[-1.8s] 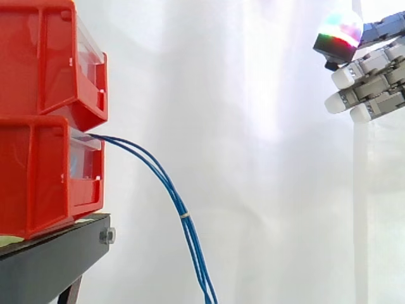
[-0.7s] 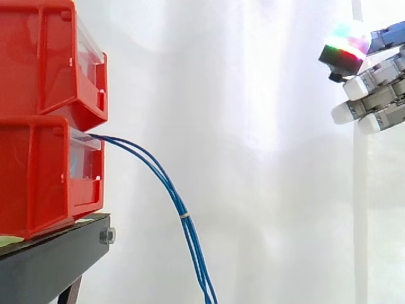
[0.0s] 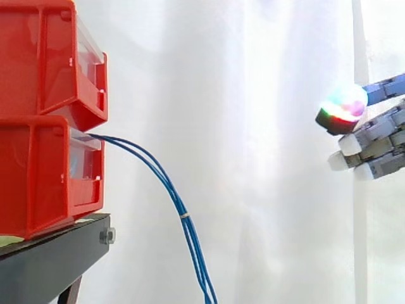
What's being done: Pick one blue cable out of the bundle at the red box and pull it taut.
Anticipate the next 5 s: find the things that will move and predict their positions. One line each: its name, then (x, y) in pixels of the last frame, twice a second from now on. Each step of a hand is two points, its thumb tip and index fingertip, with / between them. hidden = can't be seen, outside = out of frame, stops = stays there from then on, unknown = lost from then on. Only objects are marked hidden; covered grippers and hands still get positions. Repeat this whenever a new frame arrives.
blue cable: (178, 197) (178, 197) (178, 197) (178, 197) (178, 197) (183, 194) (187, 194) (208, 189) (214, 187) (217, 187) (219, 186)
taped pair of blue cables: (174, 197) (174, 197) (174, 197) (174, 197) (174, 197) (178, 196) (186, 195) (206, 190) (211, 189) stops
right robot hand: (404, 63)/(344, 100) (368, 137)/(284, 176) (266, 229)/(189, 264) (225, 222)/(151, 255) (212, 215)/(165, 239) (201, 216)/(172, 231) (203, 212)/(178, 221) (223, 193)/(194, 206) (227, 188)/(199, 202) (227, 187)/(200, 201) (227, 186)/(201, 200)

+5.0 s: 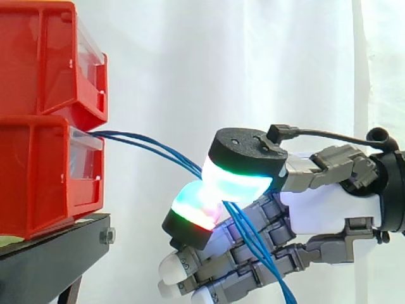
taped pair of blue cables: (212, 188) (215, 188) (213, 189) (209, 188) (213, 189) (224, 200) (225, 201) (223, 202) (222, 198) (222, 193) (221, 194)
right robot hand: (227, 186)/(201, 200) (221, 167)/(202, 201) (223, 177)/(202, 202) (229, 189)/(205, 199) (234, 192)/(212, 203) (235, 193)/(212, 203) (235, 194)/(210, 206) (239, 196)/(209, 206) (231, 184)/(209, 207) (223, 172)/(208, 208) (225, 174)/(208, 208)

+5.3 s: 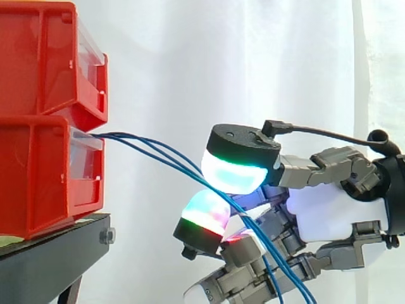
blue cable: (213, 186) (213, 186) (212, 186) (211, 185) (212, 185) (212, 186) (211, 188) (221, 182) (246, 165) (252, 152) (249, 144)
taped pair of blue cables: (221, 194) (211, 191) (203, 192) (199, 192) (200, 193) (197, 194) (197, 196) (200, 196) (204, 197) stops
right robot hand: (228, 177)/(208, 208) (234, 185)/(206, 205) (238, 187)/(201, 204) (233, 179)/(198, 201) (223, 175)/(201, 201) (222, 178)/(201, 202) (225, 184)/(205, 208) (242, 183)/(222, 206) (265, 160)/(245, 182) (270, 147)/(249, 169) (263, 138)/(244, 159)

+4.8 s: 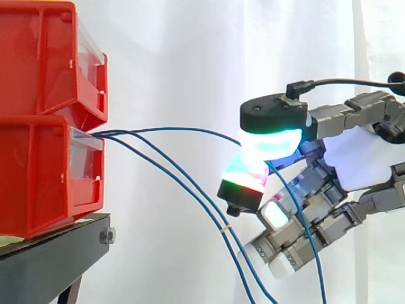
blue cable: (250, 150) (248, 135) (246, 133) (245, 132) (243, 129) (240, 123) (239, 123) (238, 123) stops
right robot hand: (267, 146)/(247, 166) (258, 126)/(238, 149) (256, 125)/(238, 148) (253, 122)/(234, 144) (249, 117)/(231, 140) (246, 111)/(227, 133) (244, 111)/(225, 133) (244, 111)/(223, 133) (242, 113)/(221, 135) (242, 115)/(221, 137) (242, 107)/(222, 136)

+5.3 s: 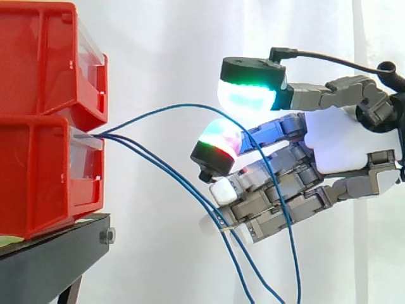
right robot hand: (242, 103)/(222, 136) (241, 107)/(222, 134) (240, 108)/(222, 132) (240, 104)/(222, 131) (239, 101)/(222, 130) (239, 101)/(222, 130) (239, 101)/(222, 130) (238, 101)/(222, 130) (237, 101)/(222, 130) (238, 94)/(221, 130) (238, 95)/(220, 131)

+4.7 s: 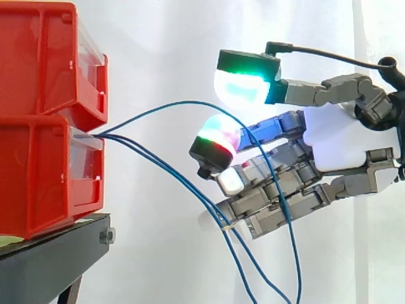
blue cable: (237, 120) (237, 122) (236, 123) (235, 124) (237, 124) (237, 124) (238, 125) (238, 126) (225, 149) (210, 177) (194, 205)
taped pair of blue cables: (205, 199) (204, 200) (201, 201) (199, 202) (200, 202) (198, 202) (198, 202) (196, 203) (185, 205) (171, 207) (157, 210)
right robot hand: (239, 91)/(221, 130) (237, 99)/(220, 132) (237, 106)/(219, 134) (238, 109)/(219, 135) (239, 108)/(219, 134) (240, 108)/(219, 134) (240, 110)/(221, 135) (240, 112)/(222, 137) outside outside outside

